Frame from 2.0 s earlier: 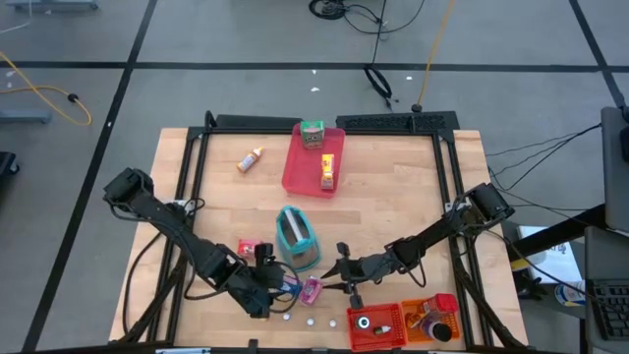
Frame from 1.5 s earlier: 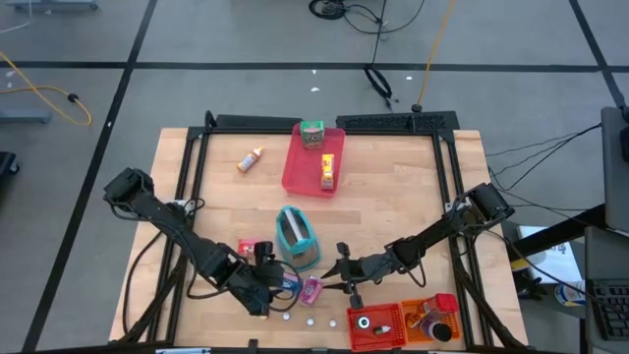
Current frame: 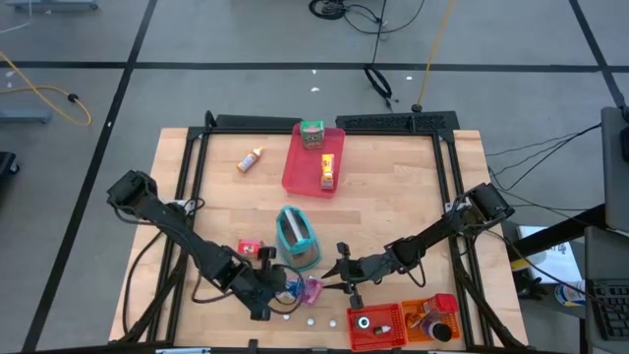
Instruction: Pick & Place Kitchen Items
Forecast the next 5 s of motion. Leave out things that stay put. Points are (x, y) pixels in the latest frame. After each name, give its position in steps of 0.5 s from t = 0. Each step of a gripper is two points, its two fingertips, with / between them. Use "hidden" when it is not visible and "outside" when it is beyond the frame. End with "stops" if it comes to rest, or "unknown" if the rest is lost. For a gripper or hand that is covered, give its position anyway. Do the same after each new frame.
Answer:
blue carton: (289, 287) (283, 250) (279, 214) (285, 190) (288, 157) (293, 144) (299, 142) (304, 142) stops
robot's left gripper: (286, 285)/(286, 286) (278, 258)/(279, 260) (270, 218)/(270, 220) (277, 192)/(277, 193) (282, 153)/(283, 155) (289, 140)/(290, 141) (295, 136)/(296, 137) (302, 140)/(302, 141) (303, 138)/(305, 142) (304, 139)/(309, 149) (302, 131)/(309, 144)

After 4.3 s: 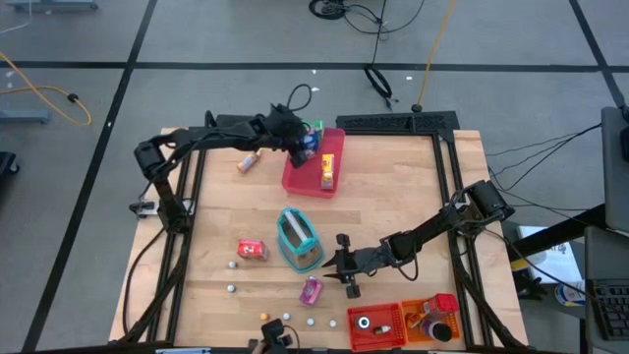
robot's left gripper: (303, 139)/(307, 147) (302, 136)/(309, 147) (298, 132)/(305, 145) (301, 163)/(304, 179) (299, 222)/(298, 240) (294, 265)/(293, 286) (301, 302)/(300, 322) (300, 299)/(301, 319) (296, 294)/(299, 313) (300, 295)/(303, 313) (304, 287)/(308, 305)
robot's right gripper: (323, 274)/(322, 266) (323, 274)/(322, 266) (324, 273)/(323, 265) (324, 273)/(323, 265) (324, 273)/(323, 265) (324, 273)/(323, 265) (324, 274)/(323, 267) (324, 276)/(323, 268) (324, 282)/(322, 274) (327, 292)/(323, 281) (324, 293)/(318, 275)

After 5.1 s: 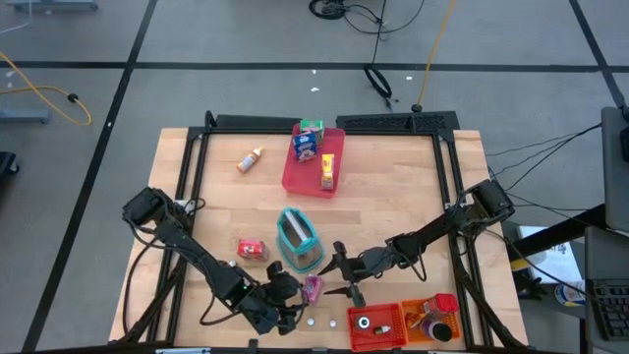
pink carton: (312, 289) (311, 290) (310, 290) (307, 294) (306, 294) (317, 277) (331, 256) (342, 220) (346, 163) (345, 134) (341, 125)
robot's left gripper: (305, 287)/(309, 305) (306, 285)/(311, 303) (307, 285)/(311, 303) (310, 290)/(313, 309) (307, 288)/(310, 307) (303, 289)/(307, 308) (294, 284)/(298, 305) (296, 281)/(300, 302) (298, 277)/(302, 298) (305, 261)/(311, 281) (315, 248)/(320, 267)
robot's right gripper: (323, 293)/(318, 276) (317, 289)/(313, 272) (316, 294)/(312, 278) (312, 300)/(308, 285) (310, 293)/(310, 292) (318, 292)/(318, 291) (329, 271)/(329, 271) (356, 220)/(356, 220) (352, 165)/(352, 165) (354, 131)/(354, 131) (345, 124)/(345, 124)

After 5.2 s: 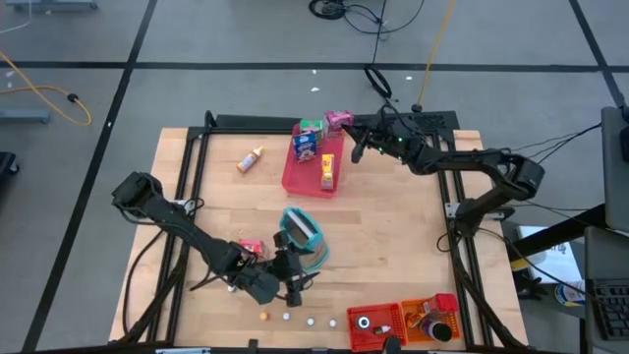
pink carton: (338, 124) (338, 123) (336, 123) (334, 129) (333, 131) (330, 134) (326, 136) (324, 136) (323, 138) stops
robot's left gripper: (316, 252)/(320, 271) (313, 264)/(316, 285) (301, 243)/(306, 265) (303, 240)/(308, 262) (304, 235)/(309, 257) (304, 236)/(309, 257) (304, 236)/(309, 257) (304, 236)/(309, 257) (304, 236)/(309, 257) (304, 236)/(309, 257) (299, 225)/(308, 245)
robot's right gripper: (343, 124)/(343, 124) (343, 123)/(343, 122) (340, 124)/(340, 124) (337, 131)/(337, 131) (336, 131)/(336, 131) (335, 132)/(336, 132) (333, 135)/(337, 131) (333, 138)/(336, 134) (334, 141)/(336, 137) (330, 139)/(332, 137) (336, 138)/(338, 135)

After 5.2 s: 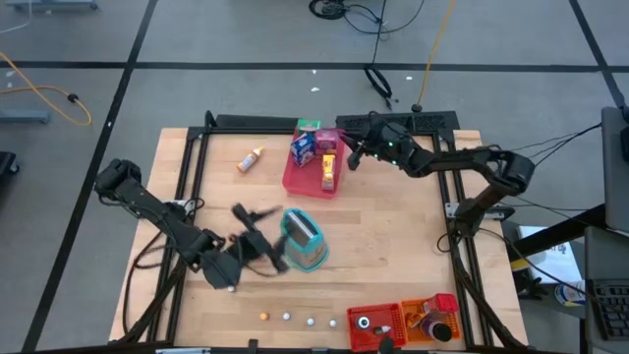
small orange bottle with white cap: (250, 160) (250, 160) (250, 160) (250, 160) (250, 160) (250, 160) (250, 160) (264, 159) (279, 157) (300, 166) (324, 182)
robot's left gripper: (284, 204)/(297, 221) (257, 146)/(271, 159) (246, 133)/(259, 143) (246, 148)/(257, 158) (244, 153)/(254, 162) (240, 164)/(250, 172) (245, 166)/(248, 169) (252, 150)/(257, 154) (273, 146)/(276, 153) (306, 168)/(307, 176) (329, 182)/(330, 190)
robot's right gripper: (340, 136)/(342, 133) (345, 152)/(346, 148) (342, 174)/(343, 169) (340, 184)/(341, 180) (340, 185)/(341, 180) (340, 185)/(341, 180) (340, 185)/(341, 180) (340, 185)/(341, 180) (340, 183)/(341, 178) (342, 184)/(342, 177) (344, 189)/(343, 175)

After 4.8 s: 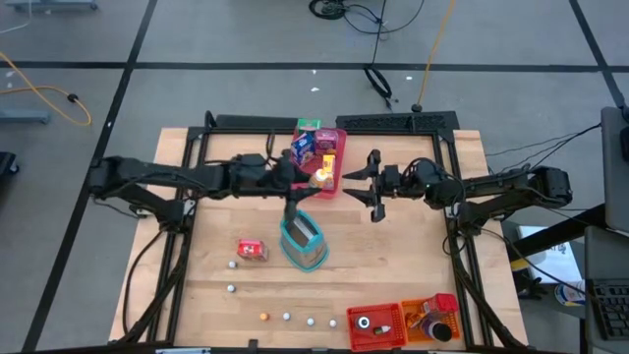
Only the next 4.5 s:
small orange bottle with white cap: (317, 180) (333, 184) (339, 188) (338, 187) (341, 188) (350, 194) (359, 201) (369, 218) (381, 252) (392, 286)
robot's left gripper: (321, 180)/(322, 188) (337, 185)/(339, 194) (343, 189)/(345, 197) (343, 188)/(345, 197) (342, 189)/(344, 198) (343, 190)/(344, 200) (338, 183)/(340, 205) (333, 185)/(334, 208) stops
robot's right gripper: (343, 188)/(343, 176) (342, 190)/(342, 175) (342, 190)/(342, 175) (335, 190)/(334, 176) (331, 188)/(330, 179) (337, 188)/(336, 178) (342, 189)/(342, 180) (367, 221)/(365, 211) (390, 264)/(386, 254) (392, 289)/(389, 279)

